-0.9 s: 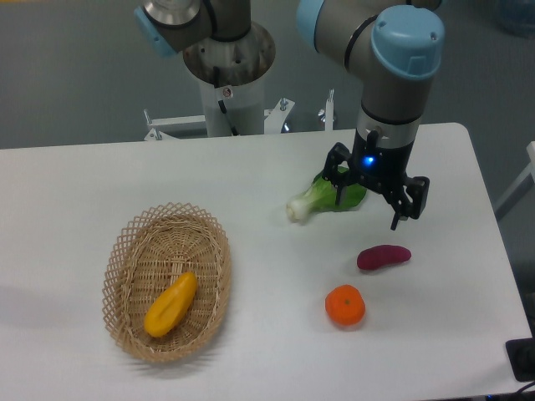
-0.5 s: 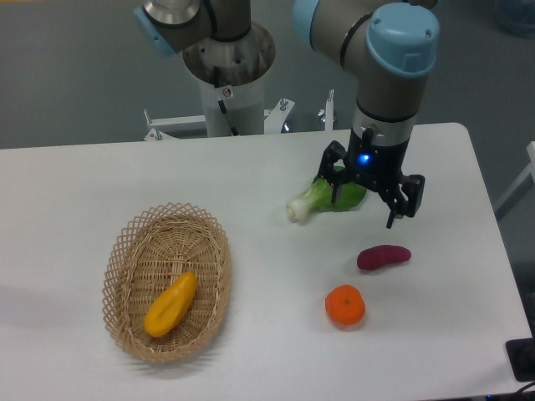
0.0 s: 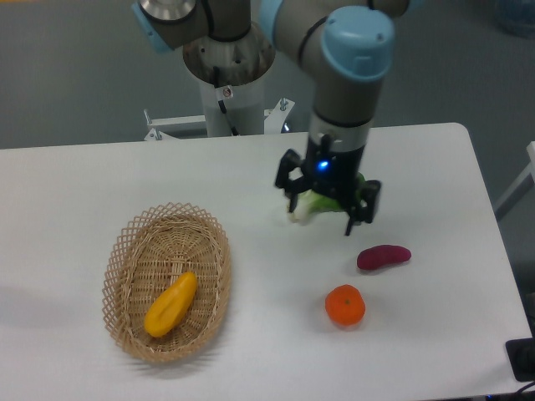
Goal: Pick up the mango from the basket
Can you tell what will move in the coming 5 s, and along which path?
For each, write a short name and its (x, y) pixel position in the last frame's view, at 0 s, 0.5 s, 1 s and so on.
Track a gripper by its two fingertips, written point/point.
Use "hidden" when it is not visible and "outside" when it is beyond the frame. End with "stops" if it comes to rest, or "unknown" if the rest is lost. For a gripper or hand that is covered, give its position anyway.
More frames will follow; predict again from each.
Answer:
yellow mango: (171, 304) (171, 304) (171, 304) (171, 304) (171, 304) (171, 304) (183, 301) (201, 296) (219, 291) (297, 265) (367, 240)
gripper: (347, 229)/(295, 207) (260, 276)/(207, 261) (201, 301)/(154, 285) (190, 316)/(146, 300) (189, 320)/(146, 304) (189, 322)/(147, 306) (185, 323)/(157, 312) (181, 322)/(158, 314) (217, 310)/(192, 302) (309, 282)/(282, 271) (386, 250)/(359, 237)

